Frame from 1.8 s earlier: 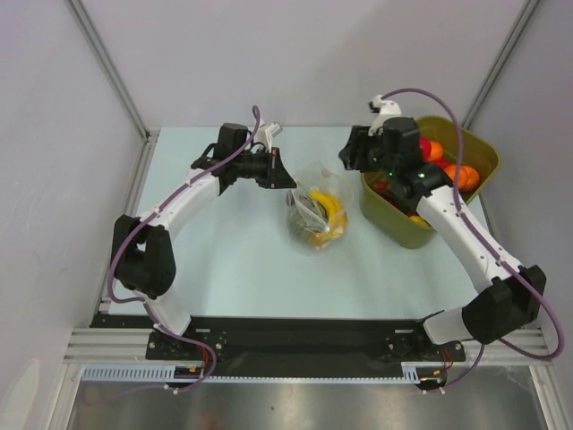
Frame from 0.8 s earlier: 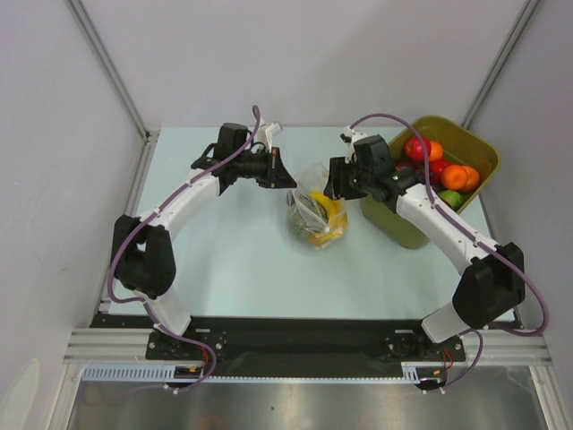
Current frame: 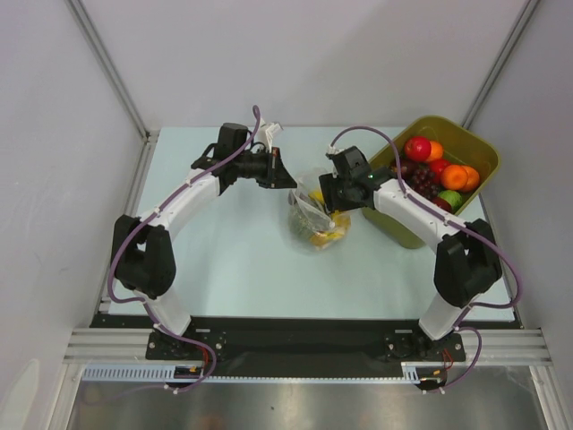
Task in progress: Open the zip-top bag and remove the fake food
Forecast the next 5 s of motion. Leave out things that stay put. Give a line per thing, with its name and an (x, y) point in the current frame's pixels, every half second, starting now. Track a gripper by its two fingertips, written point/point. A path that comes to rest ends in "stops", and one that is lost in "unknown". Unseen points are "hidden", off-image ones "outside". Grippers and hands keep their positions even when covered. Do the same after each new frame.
yellow banana bunch: (330, 218) (330, 219) (329, 219) (332, 219) (332, 219) (334, 219) (335, 218) (334, 217) (333, 215) (337, 210) (353, 193)
small dark purple fake fruit: (294, 198) (294, 196) (295, 195) (299, 191) (301, 190) (301, 189) (306, 187) (308, 187) (307, 187) stops
robot's left gripper: (297, 185)/(297, 185) (298, 186)/(298, 186) (299, 186)/(299, 186) (285, 202)/(299, 204) (285, 222)/(300, 223) (295, 241)/(306, 241) (302, 240)/(302, 240) (299, 241)/(299, 241) (299, 240)/(299, 240) (295, 233)/(295, 233) (289, 227)/(289, 227)
robot's right gripper: (327, 210)/(344, 206) (336, 215)/(344, 214) (338, 215)/(338, 215) (338, 218)/(338, 218) (336, 219)/(336, 219) (331, 222)/(336, 222) (330, 221)/(344, 223) (342, 223)/(357, 224) (336, 219)/(350, 220) (345, 216)/(348, 216) (359, 199)/(365, 200)

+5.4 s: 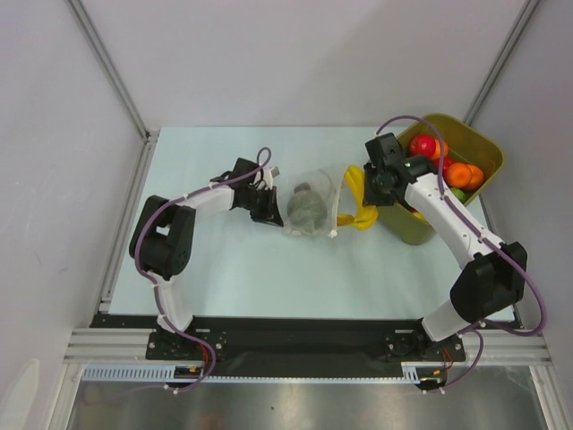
clear zip-top bag: (315, 202) (316, 200) (318, 199) (319, 198) (318, 198) (318, 197) (313, 199) (308, 201) (308, 201) (305, 202) (304, 202)
yellow banana bunch: (358, 199) (375, 186) (416, 172) (450, 160) (449, 165) stops
small dark purple fake fruit: (303, 190) (299, 192) (296, 193) (293, 193) (291, 193) (291, 193) (288, 193) (286, 193) stops
robot's left gripper: (283, 224)/(283, 224) (280, 223)/(280, 223) (280, 222)/(280, 222) (280, 222)/(280, 222) (280, 222)/(280, 222) (280, 223)/(280, 223) (273, 224)/(273, 224) (270, 224)/(270, 224) (270, 226)/(270, 226) stops
robot's right gripper: (368, 203)/(375, 203) (380, 197)/(388, 198) (431, 176)/(438, 178) (462, 168)/(469, 171) (459, 159)/(476, 166) (445, 147)/(468, 154) (360, 164)/(375, 163) (339, 196)/(350, 193) (331, 194)/(344, 191) (324, 197)/(339, 192) (322, 196)/(337, 191)

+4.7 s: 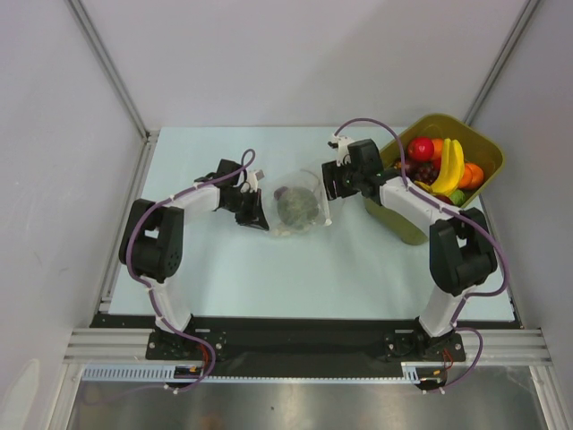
green melon with stem: (297, 207) (298, 207) (297, 207) (294, 208) (300, 206) (316, 200) (340, 191) (349, 177) (376, 156) (416, 158) (412, 159)
robot's right gripper: (323, 193)/(338, 188) (322, 197)/(337, 192) (324, 196)/(340, 190) (327, 202)/(328, 202) (340, 202)/(340, 202) (354, 192)/(354, 192) (370, 180)/(370, 180) (380, 157)/(380, 157) (415, 139)/(415, 139) (442, 145)/(442, 145) (438, 147)/(438, 147)

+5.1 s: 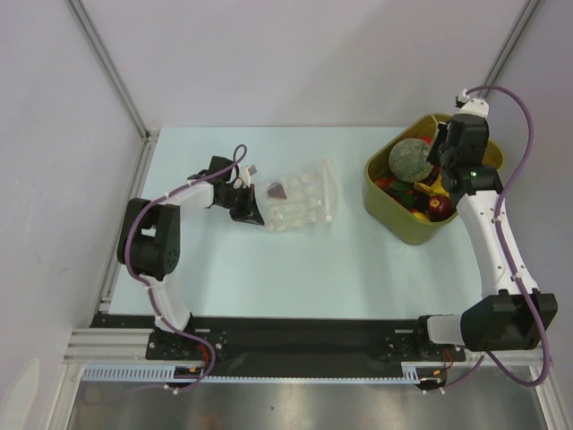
clear zip-top bag: (301, 197) (300, 198) (300, 199) (298, 201) (296, 204) (291, 207) (283, 211) (280, 214) (283, 213) (286, 214) (286, 224)
small dark purple fake fruit: (278, 191) (277, 191) (277, 191) (276, 192) (274, 193) (273, 195) (270, 195) (269, 195) (277, 193) (284, 194) (283, 208)
robot's left gripper: (263, 223)/(263, 223) (263, 224)/(263, 224) (263, 225)/(263, 225) (262, 229)/(262, 229) (262, 231)/(262, 231) (256, 231)/(267, 230) (244, 214)/(261, 212) (239, 205)/(258, 200) (249, 187)/(266, 181) (270, 194)/(278, 192) (275, 219)/(275, 219)
robot's right gripper: (440, 147)/(440, 147) (430, 144)/(455, 150) (375, 150)/(394, 148) (334, 188)/(348, 184) (328, 197)/(341, 192) (315, 199)/(328, 194) (315, 201)/(328, 195) (315, 203)/(327, 197) (308, 205)/(320, 199) (299, 208)/(311, 203) (297, 211)/(312, 206)

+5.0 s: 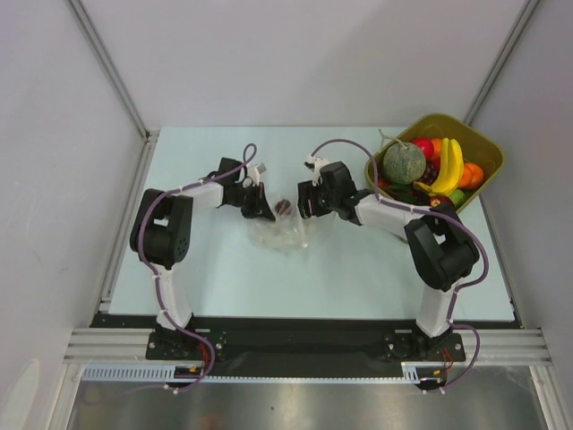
clear zip-top bag: (286, 224) (283, 233) (282, 236) (278, 238) (272, 235) (272, 233) (273, 232) (272, 233) (271, 235) stops
small dark purple fake fruit: (283, 208) (284, 222) (283, 227) (280, 226) (278, 220) (280, 217) (280, 216) (279, 214) (277, 213) (280, 221) (278, 220)
robot's left gripper: (275, 219)/(275, 219) (277, 230)/(277, 230) (279, 231)/(279, 231) (270, 233)/(282, 228) (266, 215)/(280, 210) (271, 217)/(284, 214) (278, 217)/(287, 217) (278, 217)/(287, 217) (273, 221)/(286, 221) (274, 226)/(285, 225) (273, 226)/(283, 225)
robot's right gripper: (297, 211)/(312, 206) (292, 228)/(306, 222) (284, 234)/(297, 226) (285, 232)/(295, 226) (287, 237)/(296, 230) (285, 236)/(296, 228) (282, 233)/(295, 225) (279, 229)/(289, 223) (283, 231)/(293, 225) (294, 231)/(294, 231) (290, 233)/(295, 231)

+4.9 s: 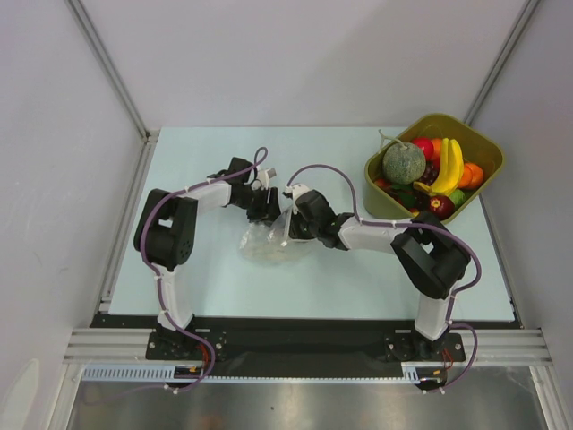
small dark purple fake fruit: (279, 221) (273, 217) (269, 215) (268, 218) (271, 220) hidden hidden hidden hidden hidden hidden
robot's left gripper: (273, 226)/(284, 225) (271, 227)/(281, 226) (272, 228)/(281, 226) (270, 231)/(282, 228) (268, 229)/(283, 225) (275, 230)/(275, 230) (273, 228)/(273, 228) (263, 226)/(263, 226) (255, 217)/(255, 217) (254, 215)/(254, 215) (243, 215)/(263, 210)
robot's right gripper: (291, 234)/(296, 231) (282, 228)/(289, 225) (274, 232)/(285, 225) (267, 235)/(276, 227) (278, 235)/(289, 228) (285, 237)/(296, 230) (290, 230)/(302, 223) (307, 209)/(320, 204) (387, 167)/(403, 168) (408, 178)/(425, 181) (406, 182)/(437, 190)

